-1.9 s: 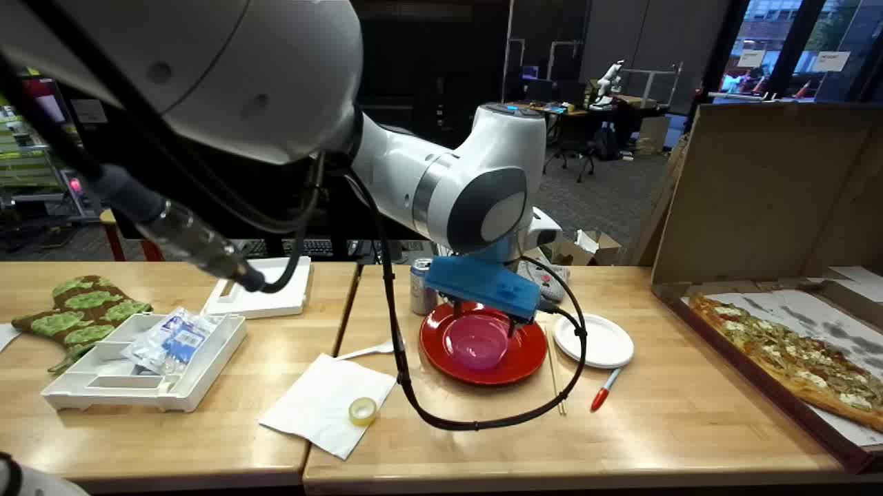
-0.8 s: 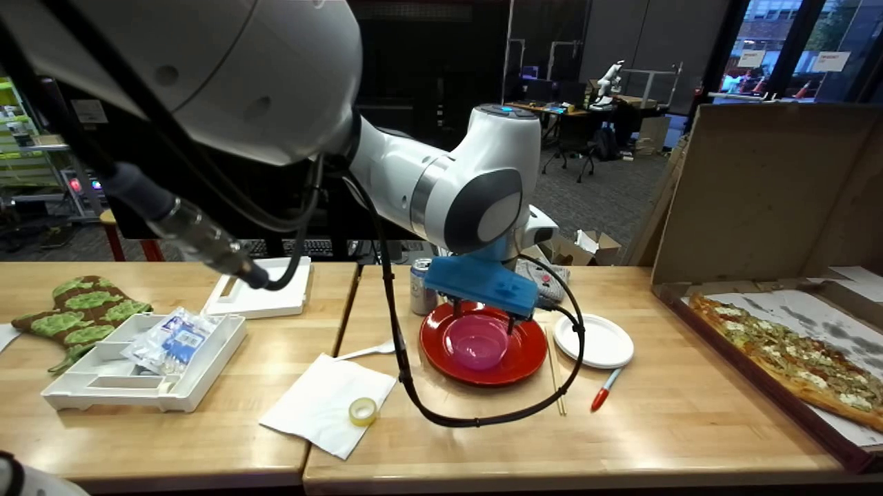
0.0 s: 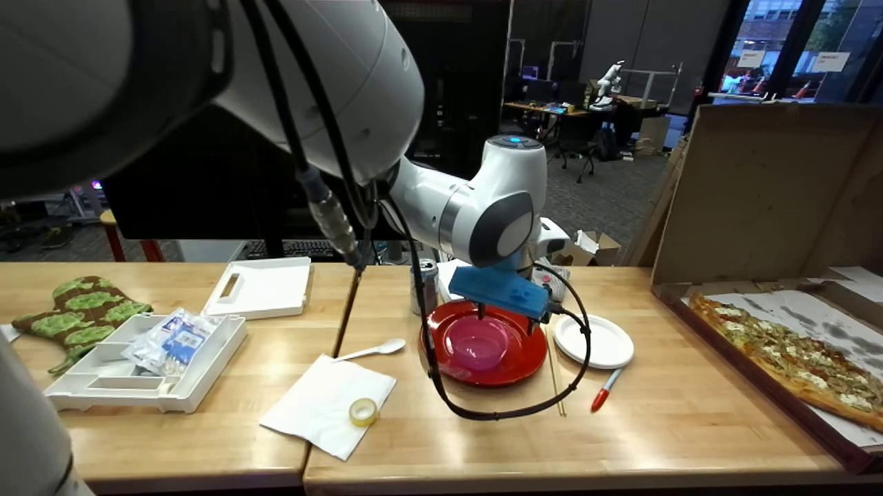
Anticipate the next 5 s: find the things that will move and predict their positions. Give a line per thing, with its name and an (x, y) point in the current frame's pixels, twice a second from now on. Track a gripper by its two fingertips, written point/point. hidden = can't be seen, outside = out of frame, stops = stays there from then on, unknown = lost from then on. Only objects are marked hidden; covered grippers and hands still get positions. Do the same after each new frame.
pink plastic bowl: (476, 340) (476, 340) (476, 340) (476, 341) (476, 343) (498, 334) (545, 316) (575, 324) (588, 344) (602, 365) (615, 384)
gripper: (528, 332)/(483, 318) (534, 348)/(491, 333) (525, 365)/(483, 350) (511, 368)/(494, 361) (504, 360)/(502, 359) (519, 341)/(517, 341) (578, 323)/(576, 322) (613, 343)/(611, 342) (615, 360)/(614, 359) (634, 385)/(632, 384) (654, 408)/(647, 402)

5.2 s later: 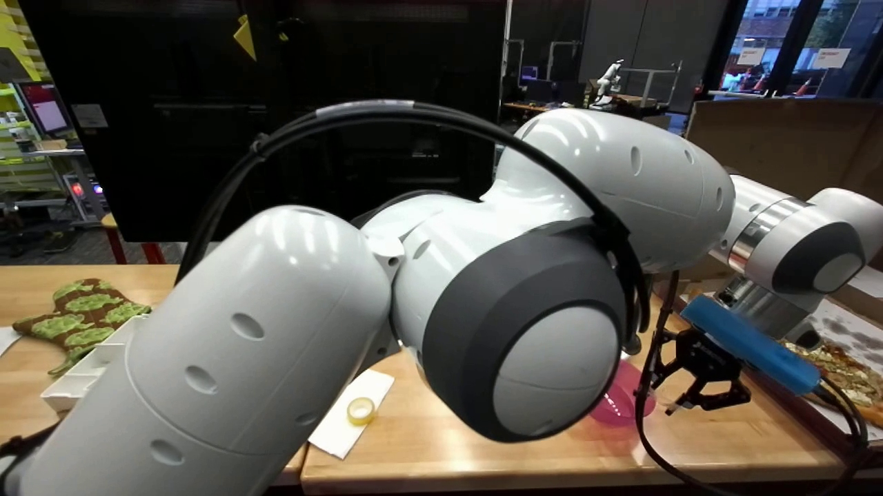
gripper: (665, 412)/(646, 396) (684, 399)/(638, 364) (718, 340)/(654, 310) (657, 306)/(596, 298) (570, 301)/(531, 309) (507, 332)/(497, 335) (478, 343)/(477, 343) (467, 347)/(466, 347) (471, 343)/(471, 343) (492, 352)/(491, 352) (504, 358)/(504, 358)

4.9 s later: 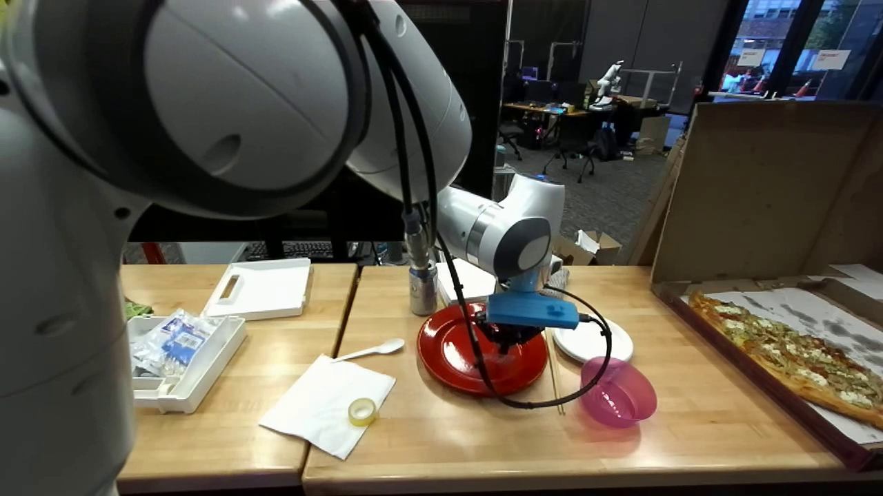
red plate: (483, 347) (483, 348) (497, 357) (510, 371) (517, 379) stops
gripper: (501, 356)/(501, 356) (510, 368)/(509, 368) (523, 382)/(523, 382) (538, 397)/(537, 397) (548, 408)/(548, 408) (549, 409)/(548, 409) (544, 388)/(544, 388) (522, 354)/(521, 354) (479, 351)/(479, 352) (449, 356)/(448, 357) (444, 330)/(434, 346)

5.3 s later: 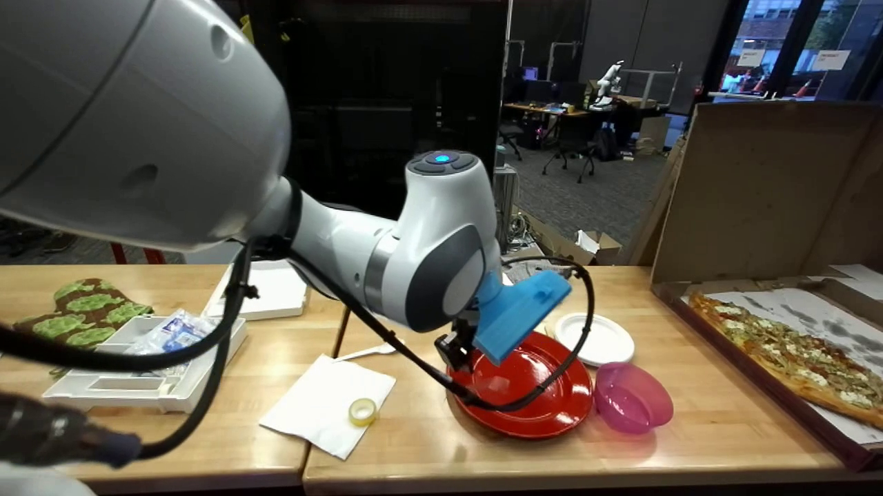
gripper: (495, 340)/(468, 367) (547, 376)/(498, 395) (525, 358)/(479, 380) (479, 341)/(446, 375) (435, 349)/(412, 391) (430, 341)/(407, 382) (417, 338)/(400, 379) (376, 338)/(374, 377) (343, 329)/(358, 362) (323, 315)/(340, 343) (334, 316)/(350, 343)

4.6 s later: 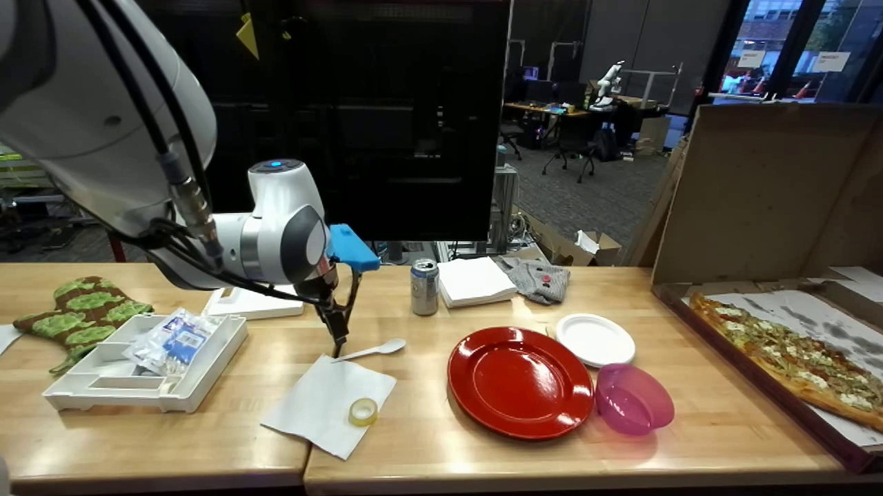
white plastic spoon: (374, 350) (374, 350) (374, 350) (374, 349) (374, 346) (373, 341) (372, 335) (370, 330) (389, 332) (412, 334) (431, 335)
white paper napkin: (328, 404) (328, 404) (328, 404) (330, 394) (330, 387) stops
roll of clear tape: (363, 411) (363, 411) (363, 411) (364, 401) (363, 393) stops
gripper: (324, 314)/(341, 341) (337, 319)/(353, 345) (352, 333)/(366, 360) (359, 339)/(368, 360) (364, 345)/(366, 349) (364, 345)/(366, 349) (359, 346)/(361, 350) (357, 336)/(359, 341) (388, 332)/(389, 337) (416, 343)/(416, 349) (418, 330)/(415, 335)

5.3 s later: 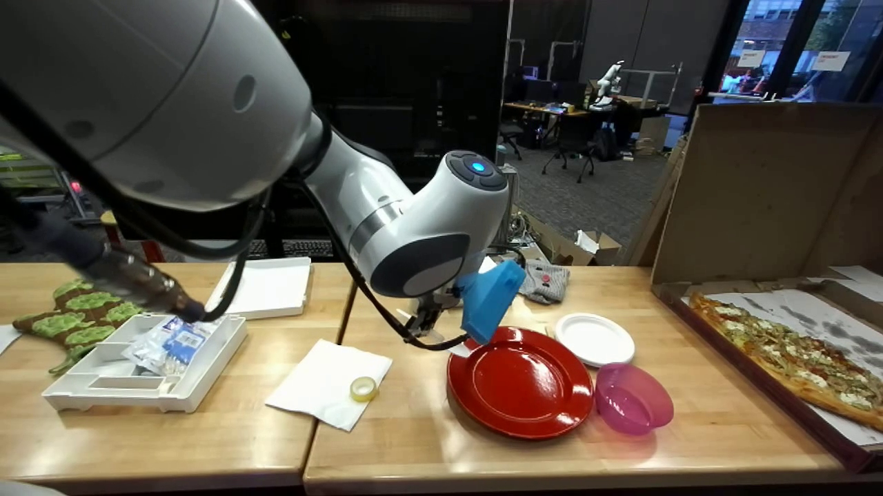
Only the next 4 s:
white plastic spoon: (437, 333) (458, 332) (461, 325) (464, 328) (472, 336) (486, 347) stops
gripper: (426, 328)/(423, 332) (449, 319)/(445, 323) (454, 313)/(450, 317) (457, 320)/(453, 324) (464, 327)/(460, 331) (470, 321)/(461, 330) (466, 300)/(446, 325) (416, 302)/(407, 338) (382, 321)/(388, 358)

